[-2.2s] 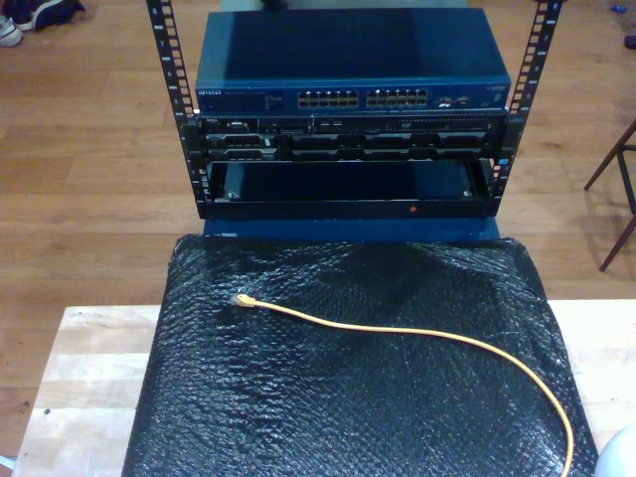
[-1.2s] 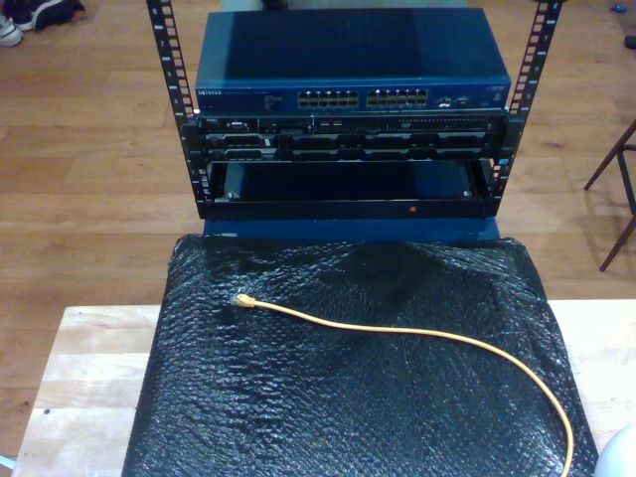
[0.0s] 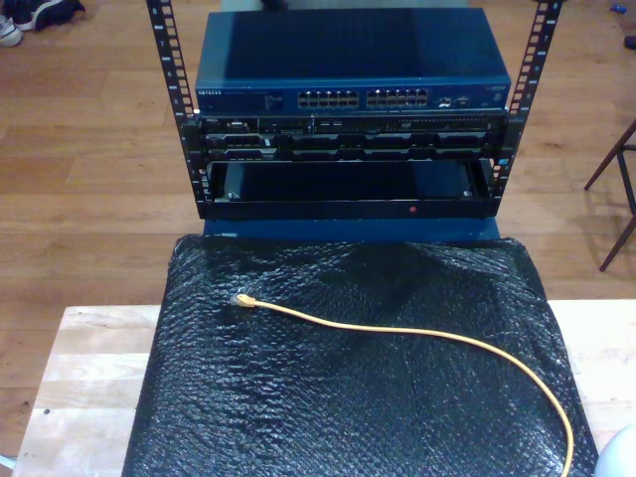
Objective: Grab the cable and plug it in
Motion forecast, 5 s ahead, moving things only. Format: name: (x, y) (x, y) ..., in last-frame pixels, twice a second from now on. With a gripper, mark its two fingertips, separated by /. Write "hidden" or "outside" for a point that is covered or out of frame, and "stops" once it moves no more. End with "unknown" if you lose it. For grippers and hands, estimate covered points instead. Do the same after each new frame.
robot's left gripper: outside outside outside outside outside outside outside outside (55, 464)/outside (65, 460)/outside (76, 457)/outside

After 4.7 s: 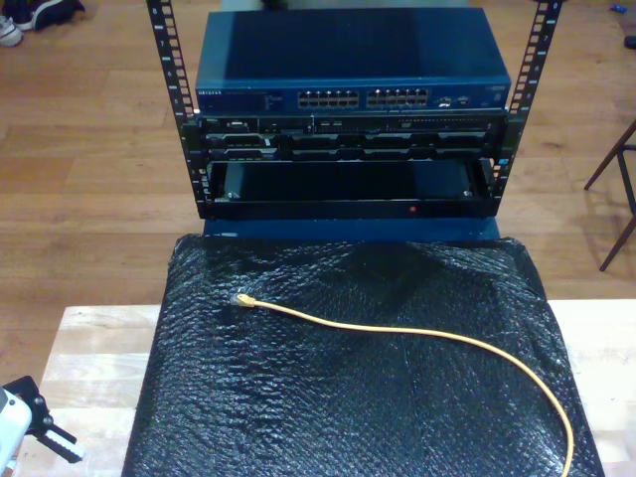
robot's left gripper: (67, 458)/outside (78, 459)/outside (90, 456)/outside (95, 456)/outside stops
robot's right gripper: outside (610, 303)/(612, 246) (497, 326)/(498, 274) (423, 290)/(427, 240) (358, 301)/(361, 251) (315, 301)/(319, 252) (292, 311)/(300, 264) (273, 306)/(286, 260) (257, 310)/(274, 266) (254, 315)/(270, 279) (259, 306)/(272, 278)

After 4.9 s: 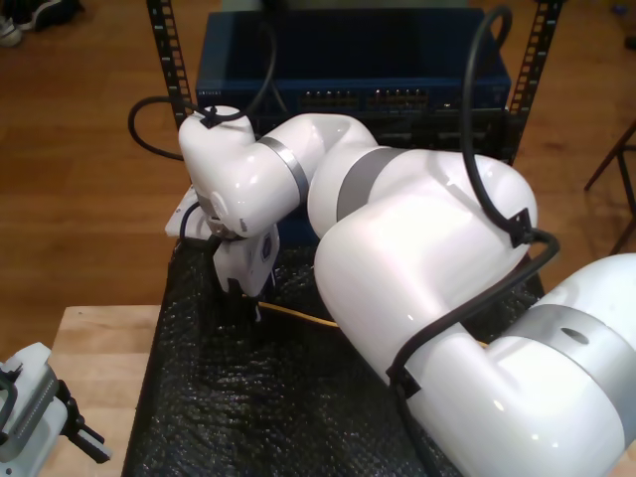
yellow ethernet cable: (437, 334) (437, 334) (437, 334) (437, 334) (439, 332) (439, 320) (451, 315) (490, 327) (511, 330) (515, 334) (513, 344)
robot's left gripper: (96, 458)/outside (97, 458)/outside (97, 458)/outside (96, 457)/outside (96, 457)/outside (96, 456)/outside (106, 441)/outside (186, 389)/(161, 456) (272, 330)/(257, 392) (331, 297)/(320, 357) (340, 251)/(333, 310)
robot's right gripper: (260, 309)/(274, 280) (256, 309)/(266, 287) (257, 307)/(263, 293) (257, 305)/(263, 292) (262, 298)/(265, 290) (261, 272)/(263, 265) (273, 284)/(273, 276) (340, 280)/(340, 272) (388, 262)/(388, 253) (392, 259)/(393, 249) (400, 268)/(400, 259)

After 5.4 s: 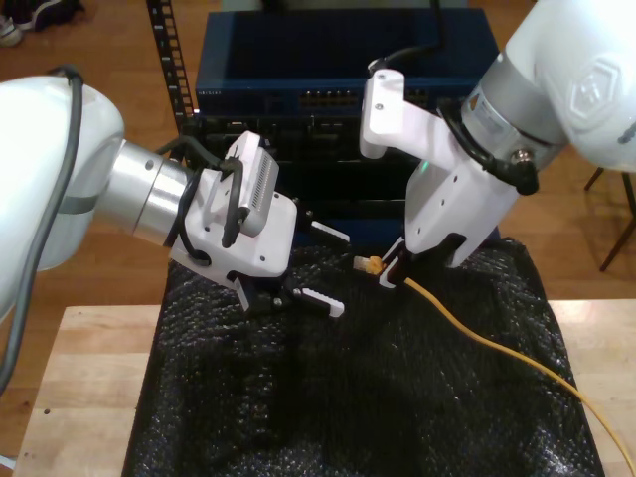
robot's left gripper: (339, 248)/(332, 308) (347, 245)/(339, 303) (352, 251)/(346, 298) (353, 256)/(348, 295) (353, 258)/(348, 294) (353, 269)/(351, 288) (344, 269)/(344, 283) (344, 242)/(344, 257) (342, 231)/(341, 270) (345, 233)/(341, 278) (343, 226)/(338, 283)

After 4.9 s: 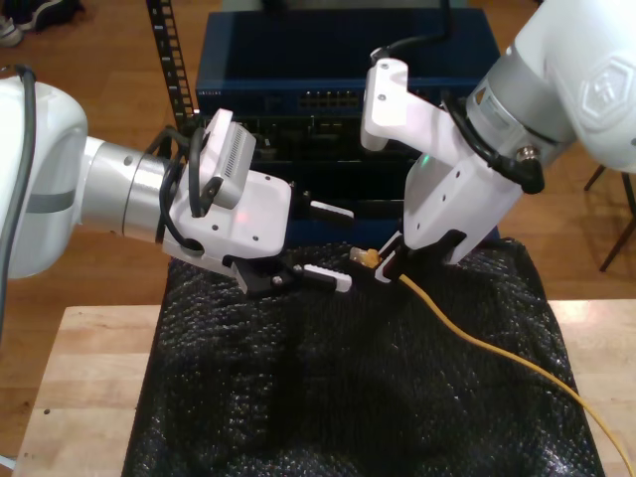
yellow ethernet cable: (507, 354) (506, 353) (506, 353) (506, 353) (506, 353) (506, 353) (507, 356) (506, 359) (501, 358) (493, 351) (484, 345)
robot's left gripper: (343, 227)/(339, 282) (342, 225)/(338, 283) (345, 235)/(341, 280) (348, 244)/(346, 274) (351, 255)/(350, 267) (352, 258)/(351, 265) (351, 257)/(351, 264) (352, 259)/(352, 266) (346, 253)/(346, 258) (318, 233)/(317, 237) (321, 229)/(319, 233)
robot's right gripper: (389, 272)/(390, 262) (387, 268)/(388, 259) (387, 269)/(388, 260) (387, 269)/(388, 260) (387, 269)/(388, 260) (387, 269)/(388, 260) (388, 277)/(388, 217) (373, 245)/(380, 186) (379, 224)/(379, 156) (399, 241)/(379, 156) (403, 252)/(377, 160)

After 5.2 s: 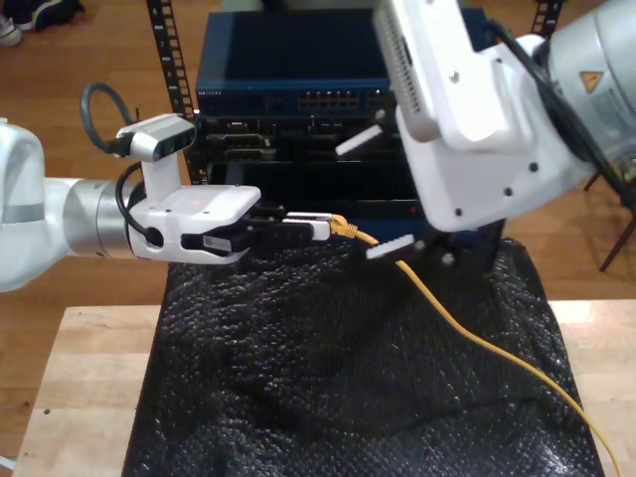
yellow ethernet cable: (481, 342) (480, 344) (477, 343) (471, 348) (468, 351) (466, 351) (463, 351) (462, 352) (463, 346) (462, 340) (460, 336)
robot's left gripper: (321, 233)/(319, 236) (319, 240)/(315, 243) (315, 232)/(310, 235) (311, 232)/(305, 234) (311, 234)/(304, 236) (308, 234)/(301, 236) (307, 235)/(300, 236) (307, 234)/(300, 236) (306, 233)/(299, 235) (300, 218)/(292, 220) (296, 211)/(288, 213)
robot's right gripper: (377, 246)/(349, 153) (366, 240)/(344, 163) (349, 260)/(325, 193) (342, 256)/(323, 200) (330, 249)/(317, 210) (324, 234)/(318, 216) (321, 227)/(320, 221) (329, 243)/(316, 201) (340, 253)/(317, 178) (345, 237)/(326, 154) (346, 238)/(327, 156)

